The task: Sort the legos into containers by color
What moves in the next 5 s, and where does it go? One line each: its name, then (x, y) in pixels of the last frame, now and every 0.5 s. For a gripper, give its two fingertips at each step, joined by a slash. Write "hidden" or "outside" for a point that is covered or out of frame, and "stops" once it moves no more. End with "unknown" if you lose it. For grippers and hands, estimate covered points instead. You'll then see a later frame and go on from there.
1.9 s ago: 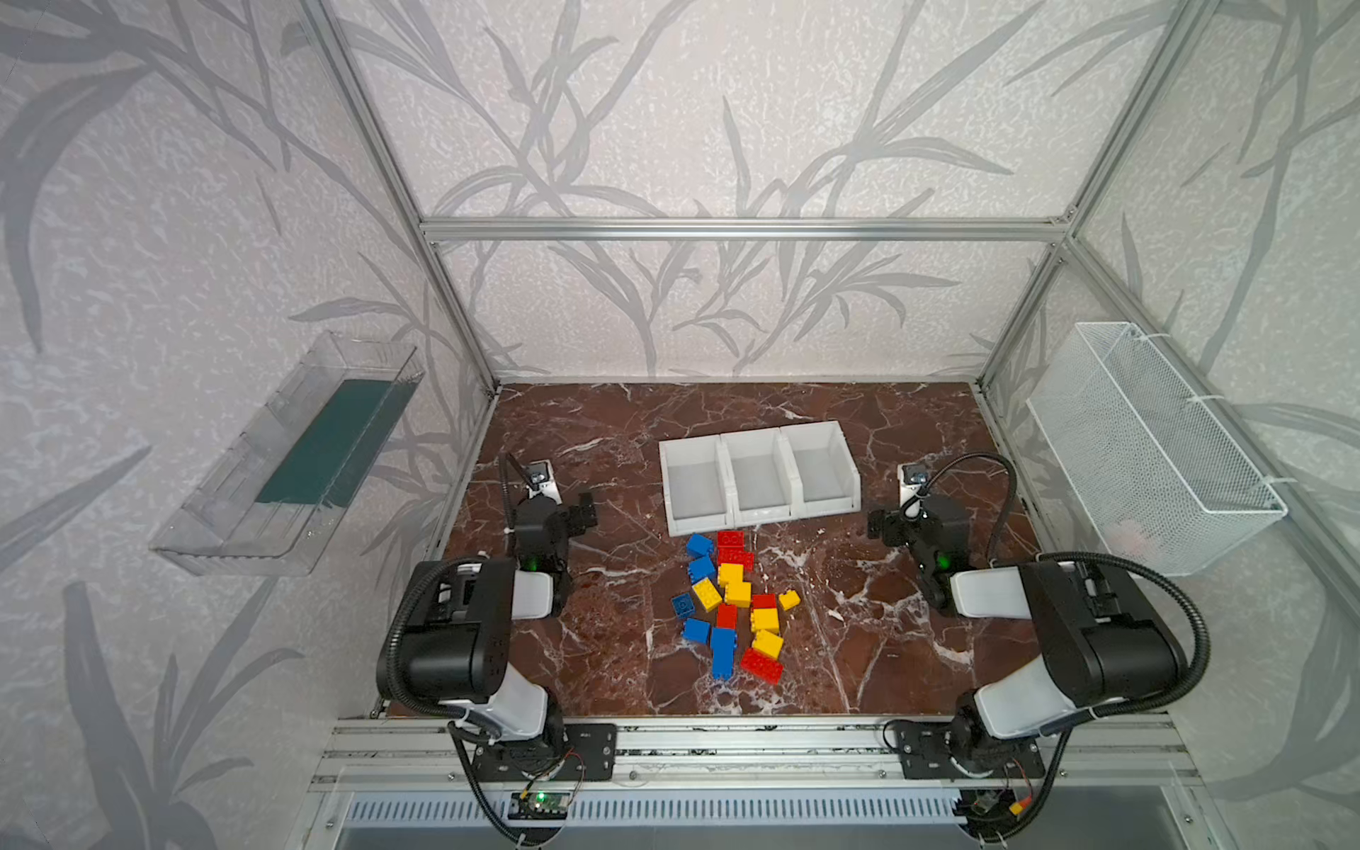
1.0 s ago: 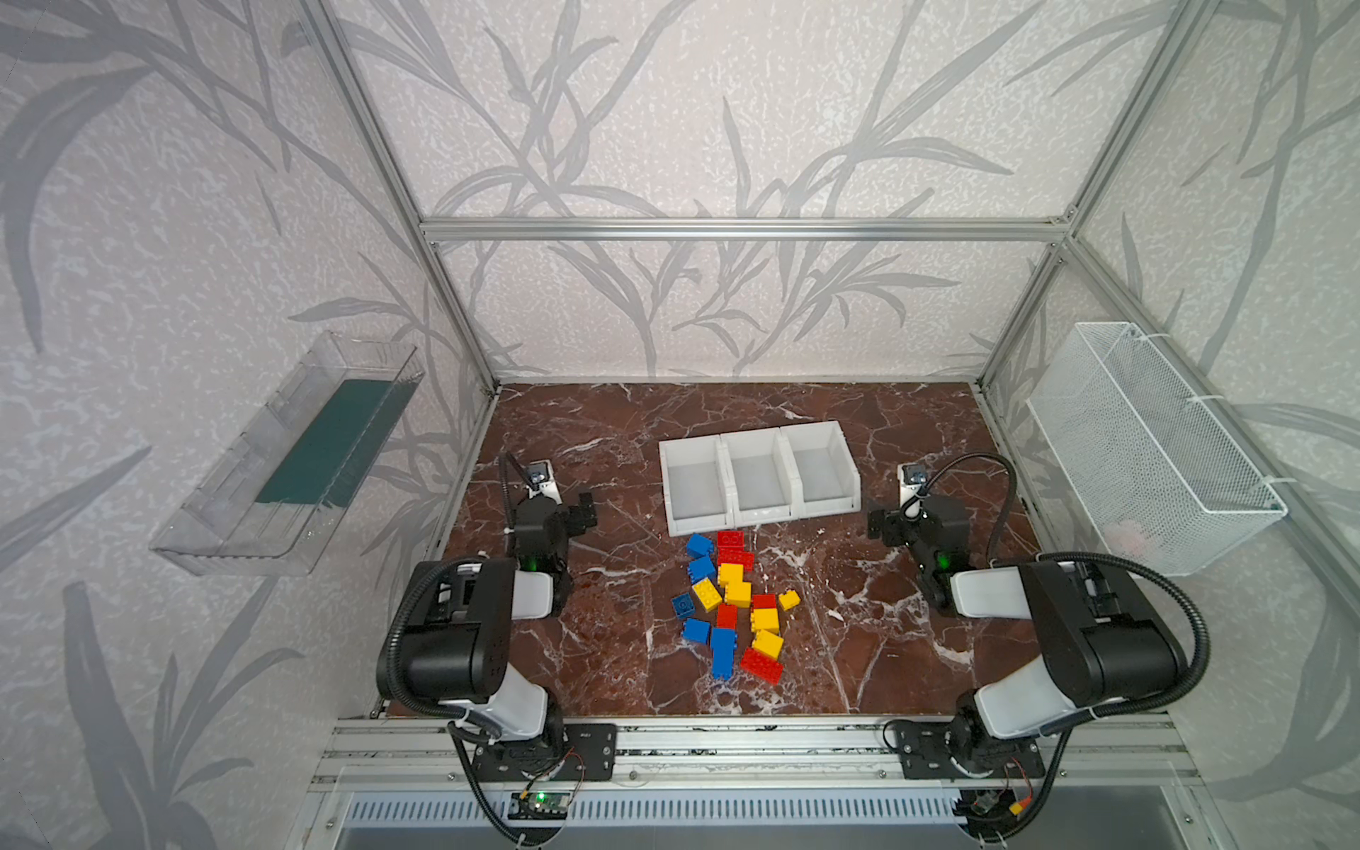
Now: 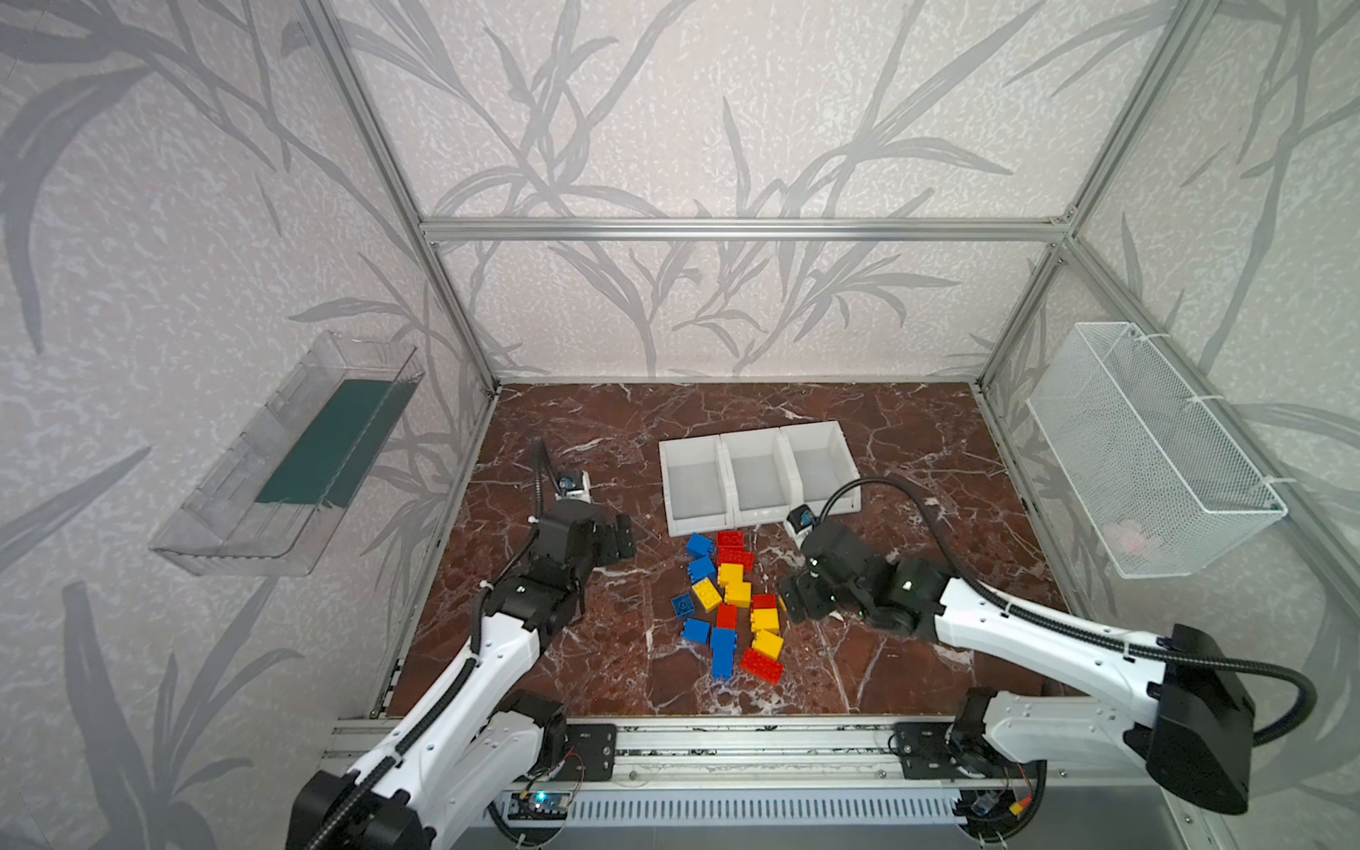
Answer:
yellow square brick: (765, 618) hidden hidden hidden hidden hidden (812, 489) stops
left gripper: (625, 516)/(631, 552) (627, 534)/(634, 570) (631, 538)/(638, 574) (633, 538)/(639, 574) (633, 539)/(640, 575) (636, 541)/(641, 579) (644, 548)/(648, 586) (656, 558)/(654, 596) (686, 571)/(681, 606) (714, 565)/(705, 596) (712, 561)/(701, 586)
right gripper: (782, 582)/(791, 618) (740, 622)/(753, 656) (751, 616)/(761, 646) (763, 614)/(770, 640) (789, 559)/(796, 583) (805, 479)/(810, 502) (801, 453)/(808, 482) (813, 455)/(818, 488) (829, 528)/(835, 565) (837, 563)/(844, 602) (839, 565)/(844, 603)

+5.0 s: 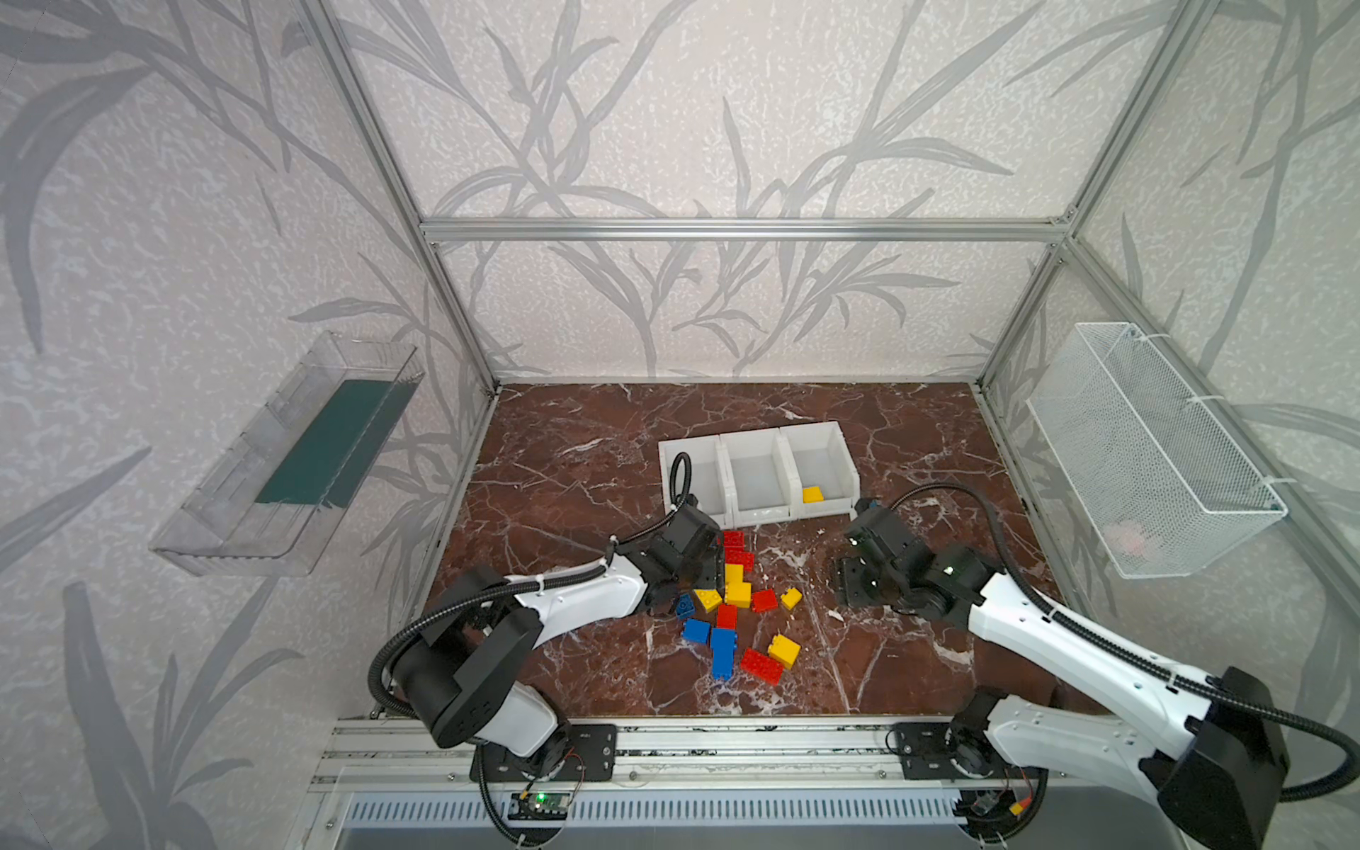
left gripper: (712, 561)/(701, 586) (712, 561)/(701, 584) (712, 561)/(701, 584) (712, 561)/(701, 584) (722, 543)/(713, 567) (764, 496)/(758, 520) (777, 478)/(769, 506) (747, 479)/(740, 513) (692, 513)/(688, 549) (665, 538)/(665, 574) (663, 539)/(663, 576)
right gripper: (839, 565)/(844, 603) (839, 565)/(844, 603) (839, 565)/(844, 603) (841, 565)/(845, 605) (846, 565)/(850, 606) (852, 563)/(856, 604) (854, 565)/(858, 605) (842, 568)/(849, 609) (800, 582)/(811, 618) (780, 589)/(792, 615) (780, 589)/(791, 609)

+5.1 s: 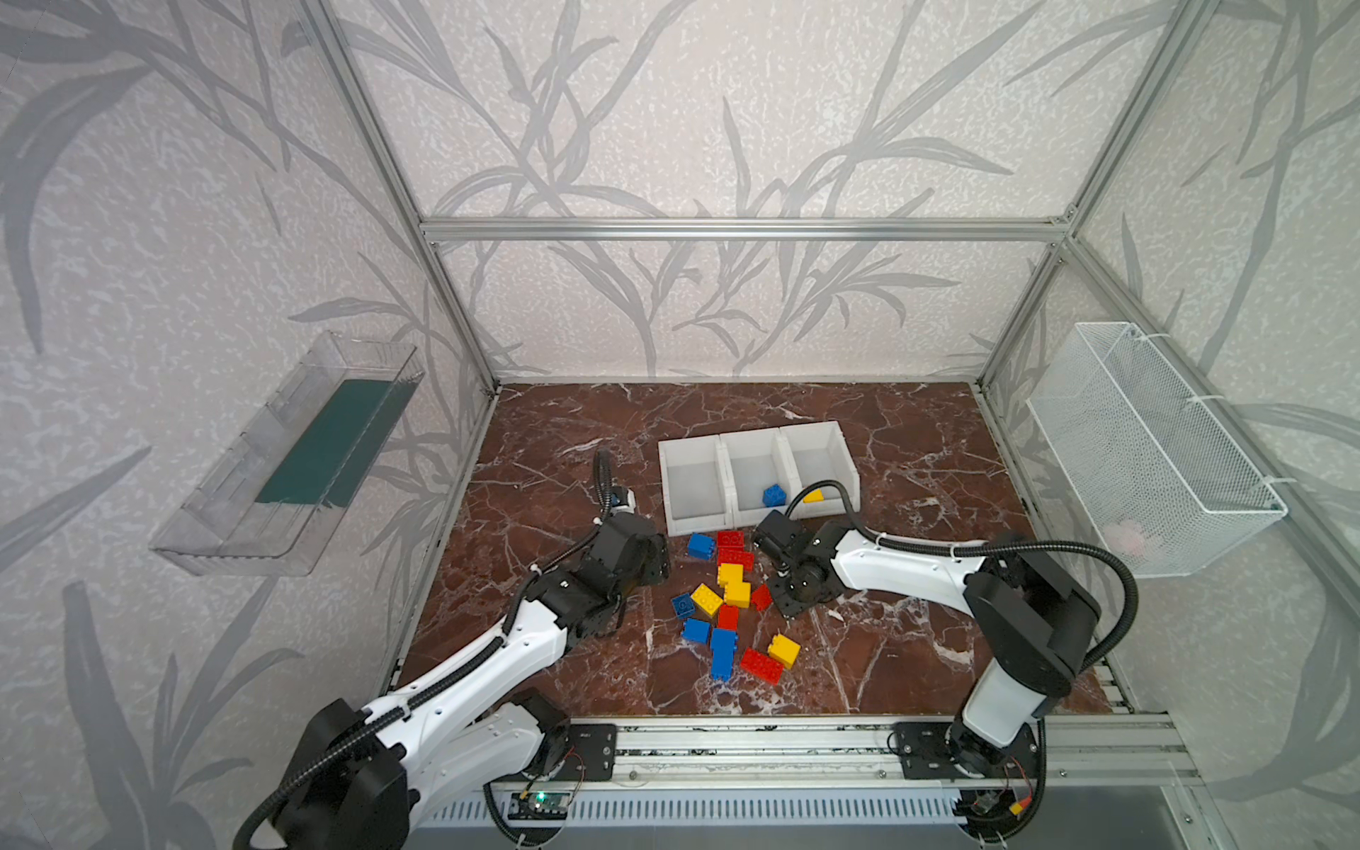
yellow square brick: (784, 648) (784, 648) (784, 648) (784, 648) (784, 648) (784, 648) (784, 648) (784, 648) (784, 650) hidden (780, 614)
long red brick: (761, 665) (761, 665) (761, 665) (761, 665) (761, 665) (761, 665) (761, 665) (761, 665) (763, 665) (776, 650) (759, 533)
left gripper: (663, 540)/(663, 576) (662, 541)/(662, 579) (661, 544)/(661, 582) (662, 547)/(662, 585) (665, 550)/(664, 588) (696, 577)/(686, 613) (743, 624)/(722, 657) (764, 652)/(738, 684) (769, 652)/(754, 680) (778, 640)/(767, 665) (750, 529)/(759, 550)
right gripper: (780, 589)/(791, 608) (793, 523)/(801, 543) (807, 478)/(813, 497) (813, 461)/(819, 484) (816, 457)/(823, 490) (849, 500)/(857, 538) (873, 541)/(879, 581) (883, 545)/(888, 585) (890, 548)/(895, 589) stops

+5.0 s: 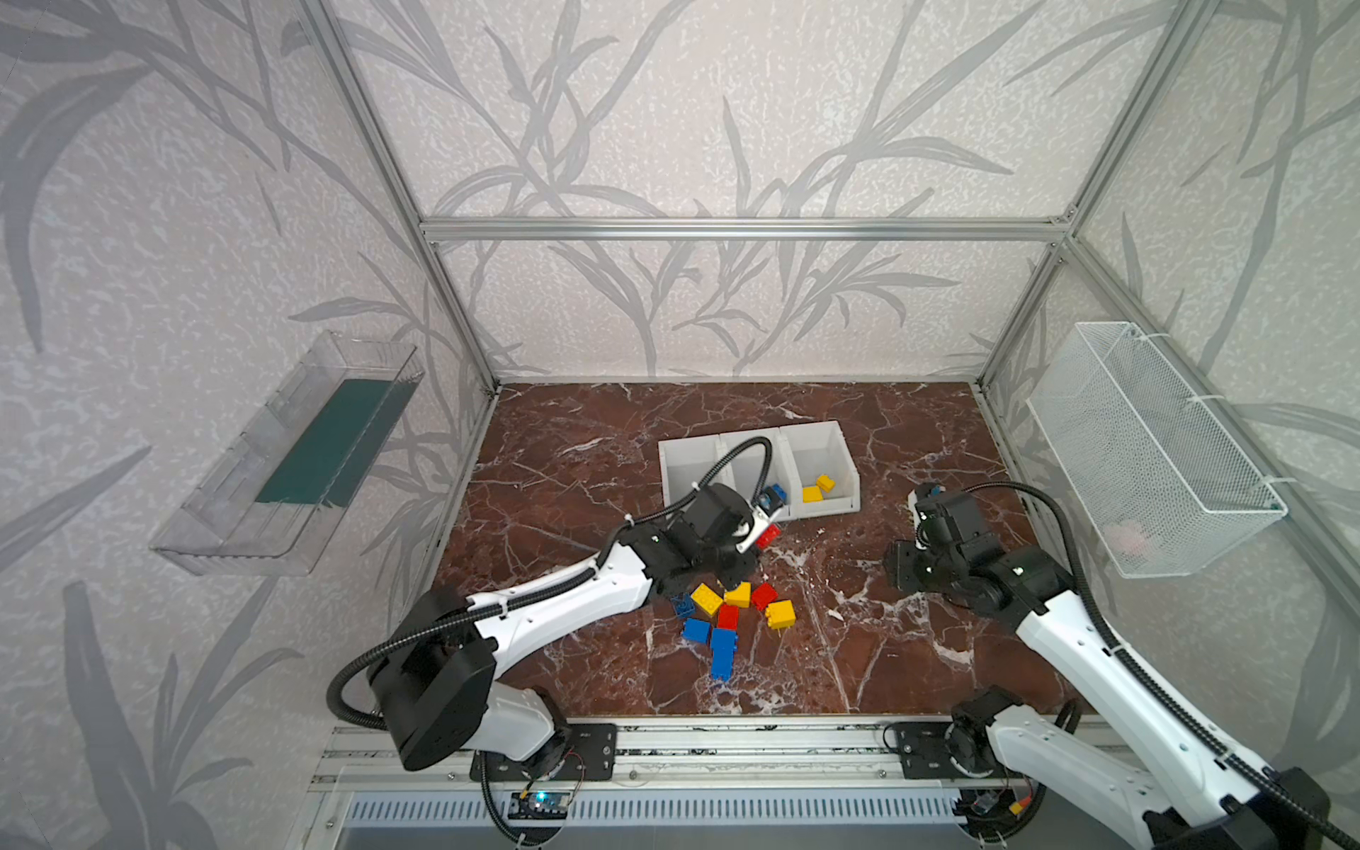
long red brick: (759, 533) hidden hidden (697, 501) stops
left gripper: (750, 529)/(759, 550) (710, 491)/(699, 516) (712, 487)/(699, 516) (701, 482)/(690, 519) (665, 528)/(659, 566) (650, 546)/(646, 587) stops
right gripper: (895, 548)/(899, 589) (895, 548)/(899, 589) (895, 548)/(899, 589) (886, 550)/(890, 590) (843, 563)/(850, 600) (767, 574)/(780, 608) (748, 578)/(761, 608) (730, 582)/(743, 608) (731, 584)/(742, 606) (732, 580)/(743, 602) (741, 564)/(751, 587)

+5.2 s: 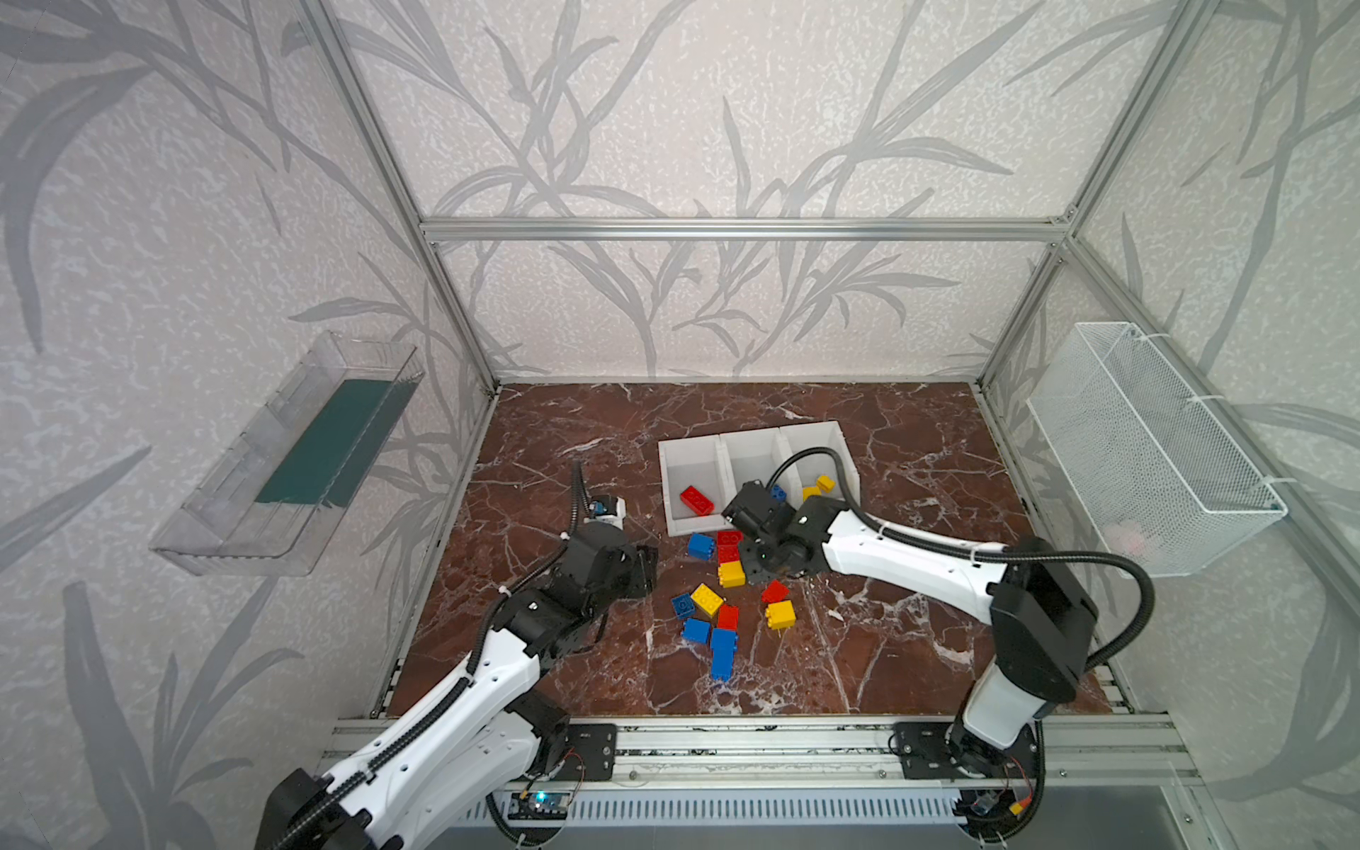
left gripper: (652, 550)/(648, 591) (652, 550)/(648, 591) (655, 552)/(650, 593) (661, 555)/(655, 595) (685, 577)/(676, 613) (694, 590)/(682, 620) (692, 594)/(680, 620) (691, 596)/(680, 617) (691, 596)/(680, 615) (713, 560)/(704, 579) (764, 478)/(758, 500)
right gripper: (746, 557)/(754, 580) (808, 440)/(812, 461) (793, 433)/(799, 465) (814, 453)/(820, 489) (824, 511)/(832, 548) (833, 536)/(842, 574) (833, 543)/(842, 582) (830, 545)/(838, 585) (829, 546)/(837, 586) (834, 545)/(842, 585) (848, 543)/(854, 585)

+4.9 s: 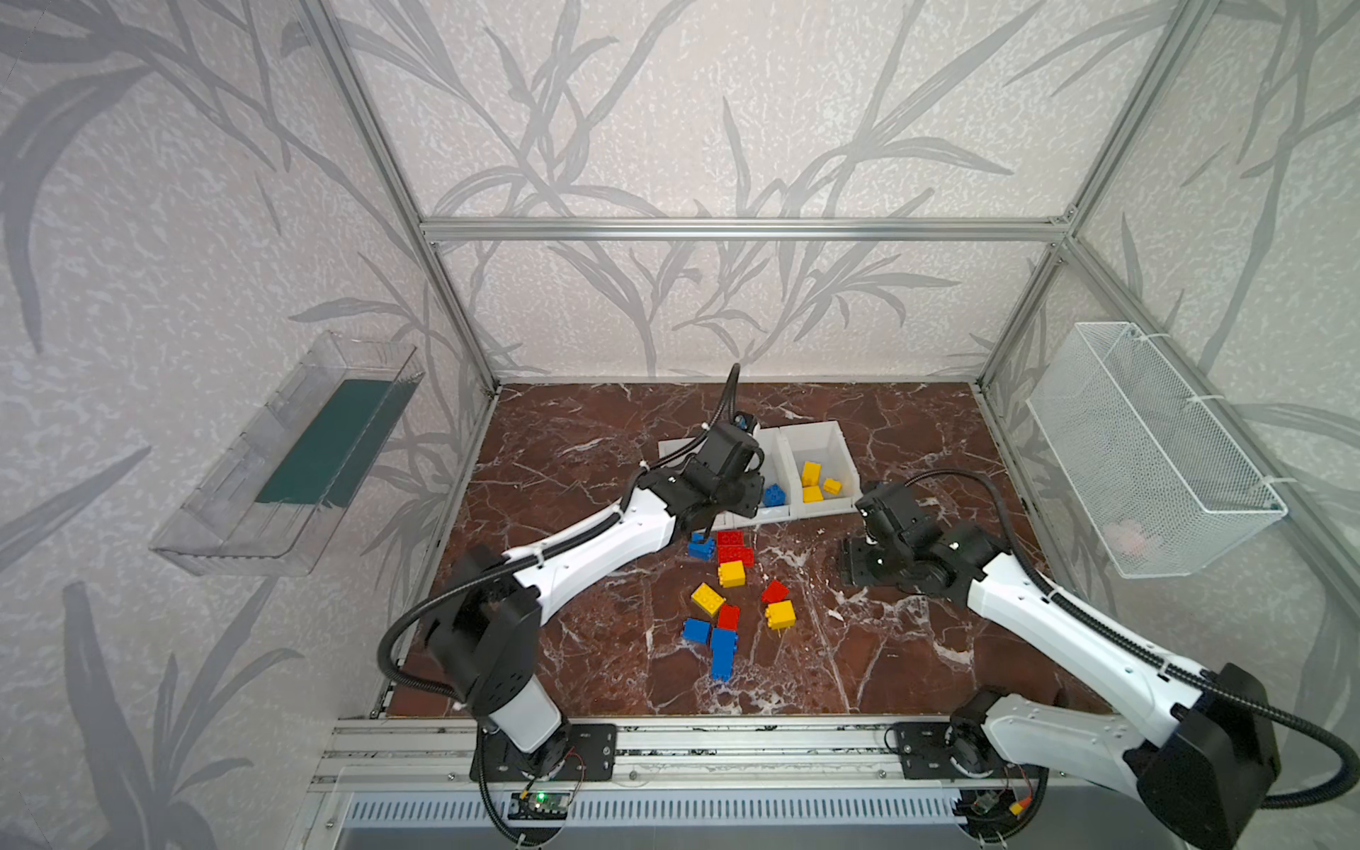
left gripper: (759, 489)/(752, 510) (754, 479)/(748, 506) (742, 480)/(736, 513) (685, 511)/(681, 546) (628, 545)/(627, 581) (617, 557)/(619, 595) (618, 559)/(621, 595) (618, 560)/(622, 595) (619, 561)/(623, 596) stops
right gripper: (846, 542)/(852, 582) (847, 551)/(854, 592) (846, 561)/(854, 602) (778, 602)/(794, 636) (702, 641)/(726, 669) (673, 638)/(700, 662) (679, 631)/(702, 650) (684, 631)/(704, 649) (700, 592)/(718, 609) (738, 481)/(750, 500) (742, 461)/(754, 484)

